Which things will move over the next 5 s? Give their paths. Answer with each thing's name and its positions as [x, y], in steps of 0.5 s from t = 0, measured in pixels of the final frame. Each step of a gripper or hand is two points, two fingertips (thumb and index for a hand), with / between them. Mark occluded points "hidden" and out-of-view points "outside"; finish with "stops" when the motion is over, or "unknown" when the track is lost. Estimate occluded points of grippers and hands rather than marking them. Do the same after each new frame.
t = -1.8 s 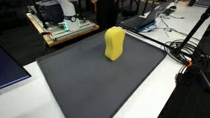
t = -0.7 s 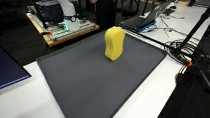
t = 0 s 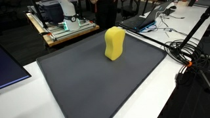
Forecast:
gripper: outside [104, 2]/outside [104, 2]/outside [95, 14]/[107, 8] [90, 27]/[101, 19] [88, 33]/[96, 24] [89, 41]/[98, 33] [86, 42]/[96, 35] [91, 29]/[102, 22] [100, 18]/[111, 14] [99, 18]/[111, 14]

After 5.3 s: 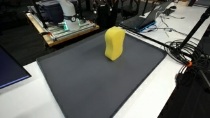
hand on the left: [97, 2]/[95, 4] [98, 2]/[95, 4] [98, 2]/[96, 4] [99, 2]/[96, 4] [100, 2]/[97, 4] [101, 2]/[98, 4] [102, 2]/[99, 5] [103, 2]/[100, 5] [103, 2]/[100, 5] [103, 2]/[100, 5] outside
hand on the right: [114, 1]/[115, 2] [115, 1]/[116, 2] [115, 0]/[116, 2] outside outside outside [132, 5]/[136, 6] [131, 8]/[134, 10] [125, 11]/[129, 13] [119, 11]/[122, 14] outside
gripper: [98, 17]/[110, 15] [106, 6]/[115, 7] outside outside outside outside outside [136, 2]/[144, 2] [132, 14]/[143, 11] [130, 22]/[144, 18] [128, 31]/[145, 26]

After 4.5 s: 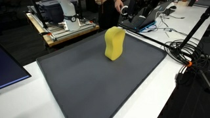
hand on the left: [103, 2]/[100, 5] outside outside outside outside outside [98, 2]/[96, 4] stops
hand on the right: [119, 11]/[122, 14] outside outside outside outside outside [116, 1]/[117, 3] [116, 1]/[117, 3] [117, 1]/[117, 3] [117, 1]/[118, 2] outside
gripper: [130, 22]/[144, 17] [129, 30]/[145, 25] [118, 38]/[135, 33] [101, 37]/[119, 33] [91, 34]/[106, 30] [83, 32]/[95, 29] [80, 20]/[91, 15] [80, 17]/[92, 11] [84, 12]/[97, 5] [100, 8]/[114, 2] [103, 15]/[117, 15]

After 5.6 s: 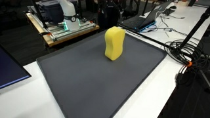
gripper: [106, 18]/[119, 19] [110, 22]/[123, 24] [109, 29]/[120, 33] [108, 31]/[119, 36] [109, 34]/[117, 37] [112, 35]/[115, 37] [113, 36]/[114, 36] [113, 36]/[114, 36] [111, 33]/[118, 37] [109, 31]/[120, 36] [109, 30]/[120, 34]

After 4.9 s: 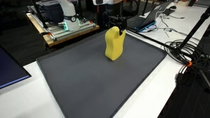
hand on the right: outside outside outside outside outside [111, 1]/[111, 2] [112, 1]/[112, 2] [114, 0]/[115, 2] [116, 1]/[116, 2] stops
gripper: [109, 30]/[120, 35] [104, 23]/[116, 27] [101, 11]/[114, 12] [100, 13]/[115, 12] [97, 23]/[110, 20] [93, 26]/[105, 21] [92, 21]/[104, 15] [96, 1]/outside outside outside outside/[140, 0]

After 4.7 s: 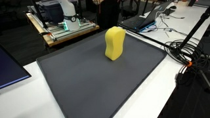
hand on the left: [100, 2]/[97, 5] [100, 2]/[97, 5] [100, 2]/[97, 5] [99, 2]/[97, 5] outside outside outside outside outside [91, 2]/[89, 4] [92, 2]/[90, 4]
hand on the right: [117, 1]/[118, 2] [117, 1]/[118, 2] [117, 1]/[118, 2] [117, 1]/[117, 2] outside outside outside outside outside [111, 1]/[110, 3] [111, 1]/[110, 3]
gripper: outside [126, 1]/[142, 8] [120, 16]/[134, 22] [119, 20]/[135, 26] [117, 30]/[135, 33] [107, 42]/[125, 45] [101, 45]/[118, 48] [94, 46]/[108, 48] [87, 46]/[98, 46] [85, 45]/[93, 42] [85, 37]/[93, 31]

